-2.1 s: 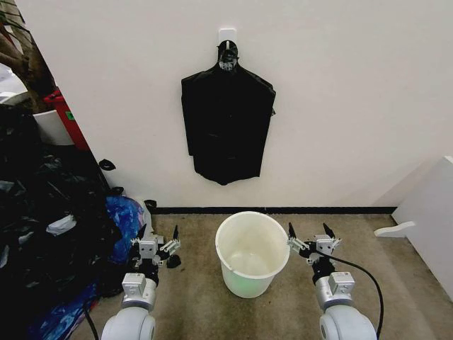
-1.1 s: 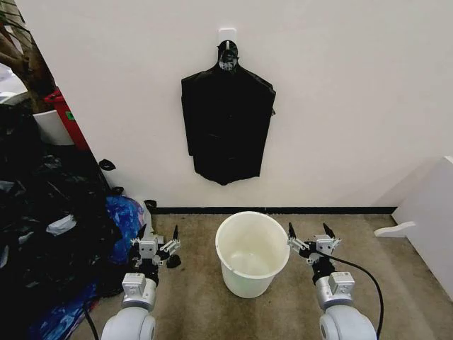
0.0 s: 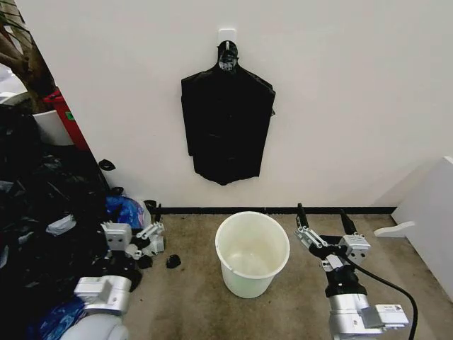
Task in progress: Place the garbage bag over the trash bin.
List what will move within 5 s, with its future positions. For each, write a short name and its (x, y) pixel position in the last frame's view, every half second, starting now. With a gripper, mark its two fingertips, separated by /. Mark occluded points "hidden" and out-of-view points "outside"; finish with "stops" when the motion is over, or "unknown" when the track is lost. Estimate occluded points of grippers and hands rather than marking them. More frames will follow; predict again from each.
robot's left gripper: (122, 205)/(158, 206) (103, 199)/(145, 200) (106, 199)/(148, 201) (101, 198)/(143, 200) (98, 200)/(141, 202) (96, 200)/(139, 201) (95, 198)/(138, 199) (93, 197)/(137, 197) stops
robot's right gripper: (338, 209)/(302, 206) (332, 211)/(300, 205) (317, 179)/(297, 167) (265, 146)/(263, 122) (230, 93)/(232, 58) (222, 64)/(219, 25) (223, 56)/(218, 25) (226, 62)/(222, 40) (229, 59)/(227, 49) (229, 57)/(229, 57) (224, 81)/(224, 81)

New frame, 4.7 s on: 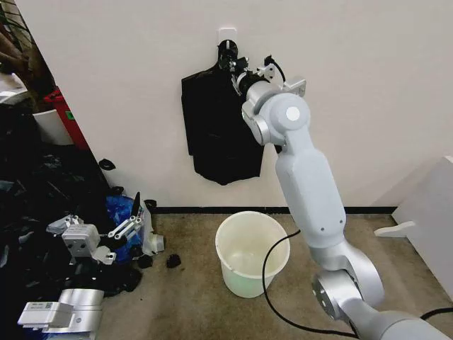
black garbage bag: (228, 121) (227, 122) (225, 123) (225, 126) (224, 130) (224, 132) (224, 132) (223, 127) stops
robot's left gripper: (92, 195)/(136, 195) (91, 195)/(136, 195) (92, 195)/(136, 195) (93, 196)/(137, 196) (94, 196)/(138, 196) (95, 195)/(139, 196) (95, 195)/(139, 196) (101, 195)/(143, 196) (115, 178)/(154, 184) (117, 175)/(155, 181) (115, 180)/(154, 186)
robot's right gripper: (229, 60)/(228, 59) (222, 96)/(222, 96) (220, 126)/(220, 125) (216, 155)/(216, 155) (214, 187)/(214, 186) (217, 204)/(217, 204) (218, 204)/(218, 203) (223, 172)/(223, 171) (218, 180)/(218, 179) (248, 154)/(233, 148) (253, 110)/(228, 99)

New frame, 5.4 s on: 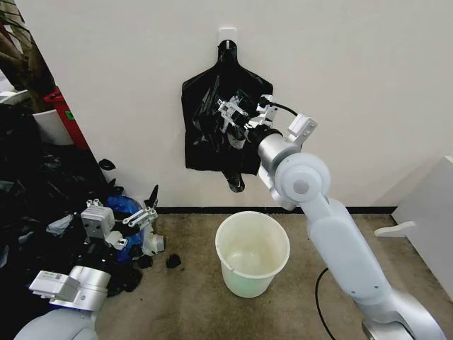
black garbage bag: (224, 127) (224, 127) (224, 128) (224, 128) (228, 128) (228, 128) (228, 128) (229, 127) (231, 124) stops
robot's left gripper: (114, 182)/(154, 188) (115, 183)/(155, 189) (117, 183)/(156, 189) (119, 181)/(158, 188) (129, 173)/(166, 183) (140, 146)/(175, 156) (144, 120)/(178, 131) (160, 114)/(193, 124) (192, 103)/(223, 111) (216, 102)/(247, 111) (209, 95)/(240, 104)
robot's right gripper: (244, 110)/(220, 96) (236, 106)/(219, 94) (228, 99)/(225, 97) (230, 98)/(230, 98) (247, 101)/(247, 101) (251, 108)/(251, 108) (239, 107)/(239, 107) (260, 99)/(260, 99) (275, 95)/(275, 95) (273, 100)/(273, 100) (271, 103)/(271, 103)

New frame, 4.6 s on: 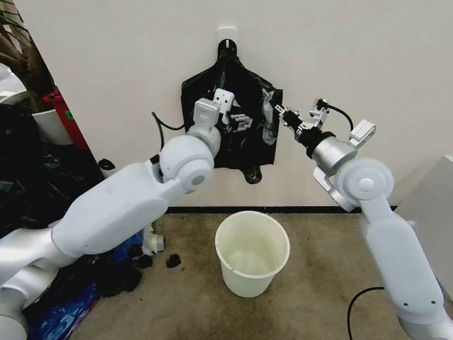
black garbage bag: (234, 122) (234, 124) (234, 126) (233, 128) (233, 130) (233, 132) (233, 133) (232, 134) (234, 135) (237, 132) (244, 146)
robot's left gripper: (217, 100)/(247, 110) (208, 94)/(238, 103) (191, 95)/(222, 104) (169, 94)/(201, 101) (194, 106)/(226, 115) (205, 109)/(235, 118) (207, 113)/(236, 122) (200, 115)/(224, 122) (210, 118)/(219, 120) (212, 122)/(212, 122) (195, 130)/(196, 130)
robot's right gripper: (273, 101)/(273, 101) (271, 104)/(270, 104) (275, 104)/(275, 103) (281, 106)/(281, 106) (276, 105)/(276, 105) (273, 107)/(273, 107) (273, 109)/(273, 109) (276, 112)/(276, 112) (282, 114)/(282, 114) (285, 116)/(285, 116) (288, 130)/(288, 130)

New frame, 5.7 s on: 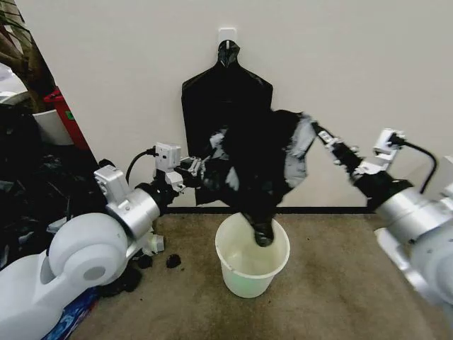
black garbage bag: (253, 166) (290, 184) (272, 204) (255, 223) (246, 252) (244, 270) (247, 270) (248, 269) (249, 267) (249, 265) (249, 263)
robot's left gripper: (214, 150)/(214, 150) (233, 170)/(233, 170) (231, 195)/(231, 195) (210, 209)/(211, 209) (204, 234)/(204, 234) (195, 248)/(196, 248) (198, 248)/(198, 248) (200, 250)/(201, 250) (204, 252)/(205, 252) stops
robot's right gripper: (318, 125)/(318, 125) (357, 134)/(357, 134) (309, 172)/(309, 172) (303, 195)/(303, 195) (300, 223)/(300, 223) (300, 249)/(300, 249) (306, 261)/(306, 261) (306, 263)/(306, 263) (304, 262)/(304, 262) (307, 257)/(307, 257) (300, 254)/(300, 254)

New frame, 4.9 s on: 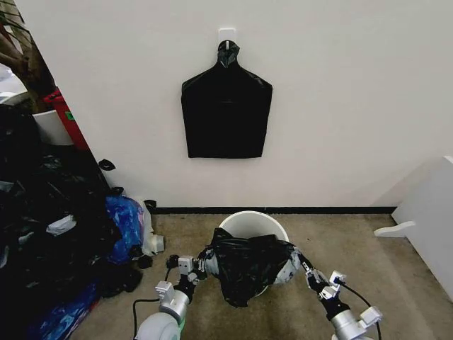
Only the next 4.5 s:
robot's left gripper: (206, 250)/(206, 250) (209, 248)/(209, 248) (206, 243)/(206, 243) (206, 243)/(206, 243) (194, 242)/(203, 244) (183, 241)/(204, 247) (182, 245)/(204, 251) (187, 249)/(208, 255) (189, 246)/(211, 251) (181, 247)/(203, 255)
robot's right gripper: (300, 255)/(300, 255) (297, 255)/(297, 255) (293, 252)/(293, 252) (291, 251)/(291, 251) (305, 251)/(297, 250) (315, 255)/(299, 256) (315, 257)/(299, 256) (313, 259)/(296, 258) (311, 257)/(295, 256) (319, 258)/(302, 260)

